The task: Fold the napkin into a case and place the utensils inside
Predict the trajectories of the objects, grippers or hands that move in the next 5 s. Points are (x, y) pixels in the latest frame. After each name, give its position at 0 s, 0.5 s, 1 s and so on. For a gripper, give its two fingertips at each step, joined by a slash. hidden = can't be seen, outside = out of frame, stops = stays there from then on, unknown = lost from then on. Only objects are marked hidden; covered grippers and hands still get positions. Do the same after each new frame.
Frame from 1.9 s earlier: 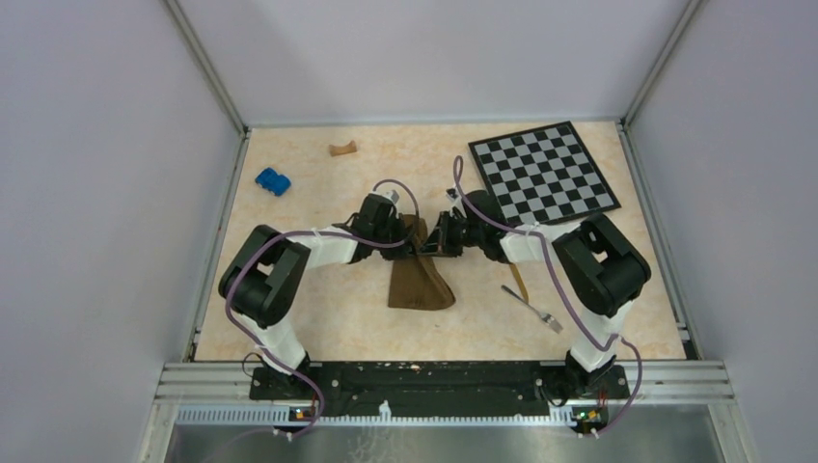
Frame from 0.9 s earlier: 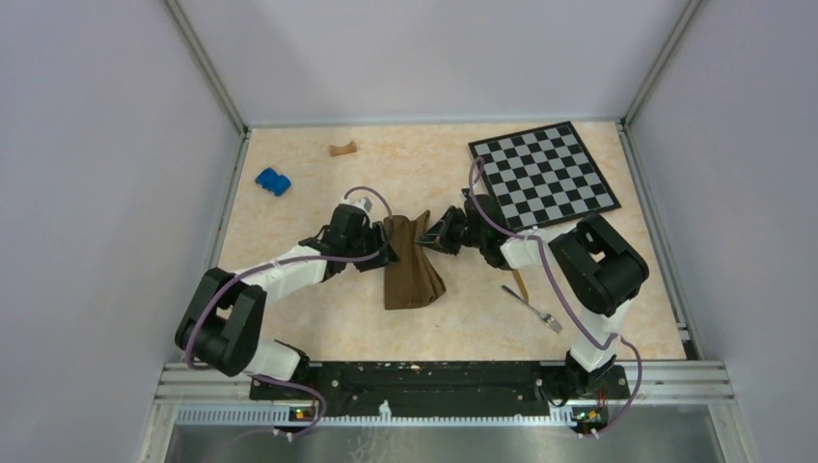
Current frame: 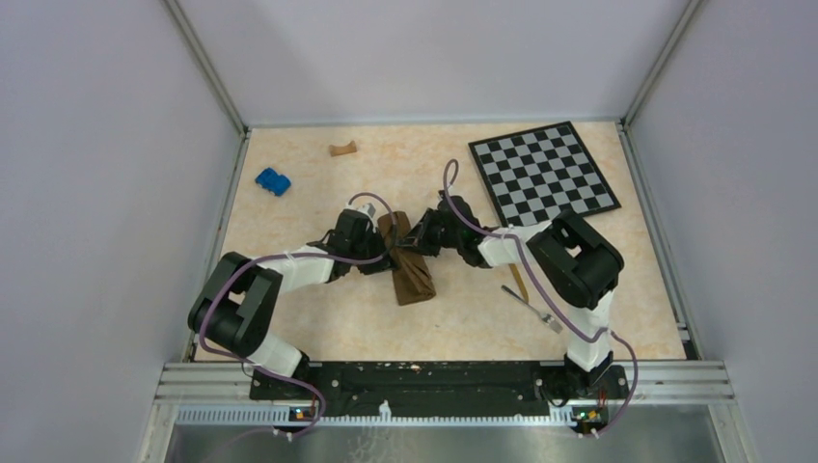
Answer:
brown cloth napkin: (406, 258) (405, 258) (404, 258) (403, 259) (403, 260) (401, 260) (399, 261) (399, 261) (408, 272) (418, 283) (419, 285)
robot's left gripper: (395, 266)/(396, 265) (396, 266)/(396, 266) (392, 267)/(398, 265) (370, 232)/(395, 222) (376, 235)/(397, 228) (382, 230)/(383, 230) (380, 229)/(381, 229) (380, 231)/(380, 231) (388, 239)/(388, 239) (398, 251)/(398, 251) (399, 252)/(399, 252)
robot's right gripper: (398, 244)/(398, 244) (394, 247)/(394, 247) (392, 249)/(392, 249) (391, 250)/(391, 250) (392, 250)/(392, 250) (382, 256)/(390, 257) (389, 275)/(395, 274) (403, 285)/(407, 284) (418, 295)/(422, 294) (419, 281)/(432, 272) (391, 271)/(402, 261)

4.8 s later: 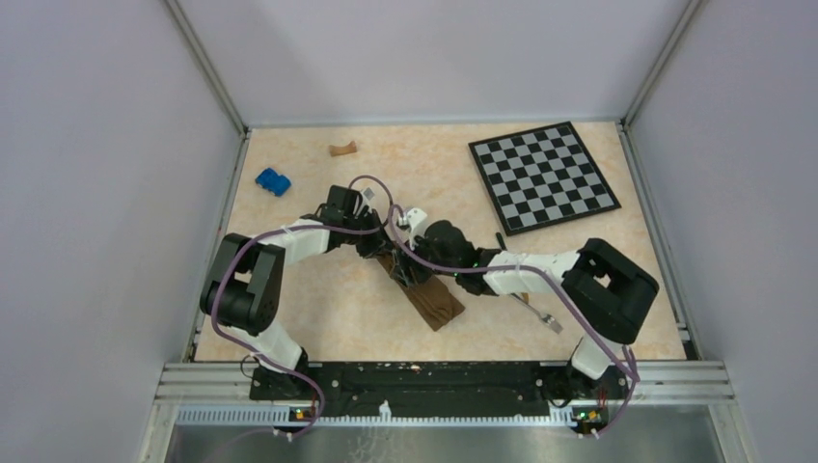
robot's left gripper: (399, 252)/(399, 252) (400, 252)/(400, 252) (399, 252)/(399, 252) (392, 253)/(398, 250) (365, 262)/(381, 255) (381, 262)/(393, 261) (382, 258)/(392, 258) (386, 256)/(387, 256) (386, 259)/(386, 259) stops
robot's right gripper: (391, 273)/(403, 261) (391, 259)/(398, 253) (387, 260)/(395, 253) (393, 254)/(393, 254) (396, 254)/(396, 254) (401, 250)/(401, 250) (403, 250)/(403, 250) (404, 249)/(404, 249) (400, 259)/(400, 259) (394, 269)/(394, 269) (391, 272)/(396, 268)

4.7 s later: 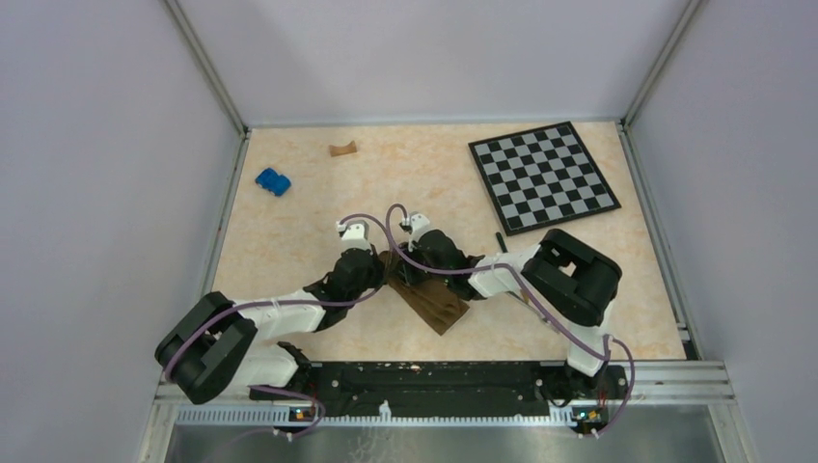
brown cloth napkin: (426, 290) (426, 290) (423, 288) (424, 287) (426, 285) (427, 285) (426, 284) (424, 283) (420, 283) (411, 286) (399, 292)
robot's left gripper: (384, 263)/(384, 263) (385, 263)/(385, 263) (383, 261)/(383, 261) (384, 263)/(384, 263) (385, 264)/(385, 264) (384, 261)/(384, 261) (383, 260)/(383, 260) (378, 262)/(387, 260) (365, 280)/(375, 275) (385, 263)/(390, 260) (387, 271)/(396, 266)
robot's right gripper: (394, 270)/(396, 269) (389, 270)/(395, 266) (385, 266)/(387, 265) (392, 262)/(399, 259) (393, 263)/(394, 262) (390, 263)/(393, 262) (390, 265)/(390, 265) (382, 261)/(383, 261) (396, 258)/(399, 256) (399, 275)/(402, 274) (410, 255)/(419, 253)

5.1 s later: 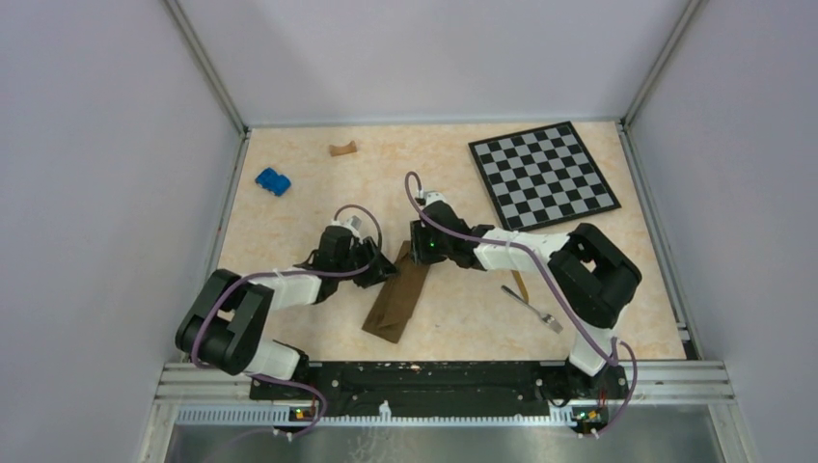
brown cloth napkin: (397, 293) (408, 295) (418, 297) stops
robot's left gripper: (391, 275)/(400, 270) (402, 286)/(407, 283) (402, 285)/(405, 283) (404, 285)/(404, 285) (399, 283)/(403, 280) (382, 271)/(386, 267) (389, 271)/(392, 269) (385, 280)/(389, 277) (389, 280)/(390, 279) (382, 283)/(389, 277) (397, 301)/(401, 297)
robot's right gripper: (411, 256)/(420, 254) (407, 262)/(414, 260) (412, 265)/(419, 263) (406, 269)/(413, 266) (405, 263)/(405, 263) (401, 265)/(401, 265) (395, 270)/(395, 270) (397, 272)/(397, 272) (388, 275)/(388, 275) (395, 278)/(403, 275) (409, 303)/(416, 294)

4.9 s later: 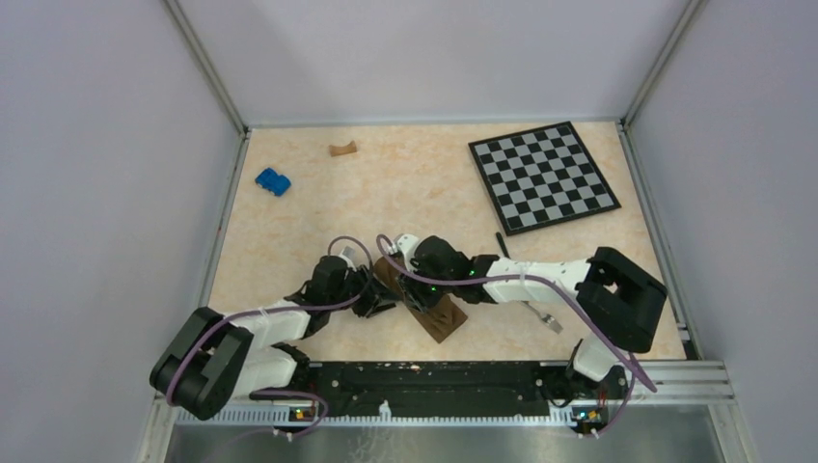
robot's left gripper: (395, 302)/(400, 296) (402, 301)/(404, 298) (407, 297)/(407, 297) (404, 296)/(404, 296) (380, 262)/(386, 256) (371, 254)/(380, 248) (374, 263)/(380, 259) (382, 257)/(387, 253) (382, 260)/(387, 255) (389, 256)/(389, 256) (398, 257)/(398, 257)
robot's right gripper: (407, 301)/(414, 293) (416, 299)/(421, 293) (416, 296)/(416, 296) (414, 300)/(414, 300) (411, 297)/(412, 296) (400, 268)/(407, 264) (404, 257)/(406, 257) (395, 256)/(397, 256) (396, 256)/(400, 255) (410, 257)/(410, 257) (411, 274)/(417, 271)

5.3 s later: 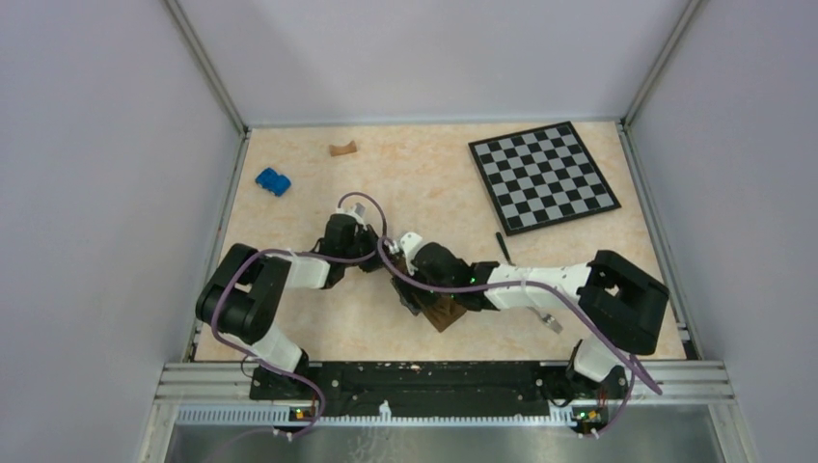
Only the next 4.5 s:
brown cloth napkin: (426, 288) (423, 287) (408, 291) (388, 298) (403, 290) (403, 290) (401, 290) (361, 278) (335, 273) (334, 274)
robot's left gripper: (398, 257)/(398, 257) (397, 257)/(399, 255) (345, 230)/(357, 222) (317, 213)/(332, 206) (371, 249)/(380, 243) (387, 259)/(393, 254) (379, 249)/(391, 244) (343, 218)/(360, 217) (311, 229)/(333, 226) (311, 231)/(333, 228)
robot's right gripper: (403, 298)/(420, 280) (409, 293)/(416, 284) (410, 293)/(410, 293) (384, 293)/(384, 293) (414, 271)/(424, 272) (432, 319)/(439, 315) (428, 311)/(440, 305) (372, 294)/(384, 289) (332, 288)/(345, 284) (358, 276)/(367, 272)

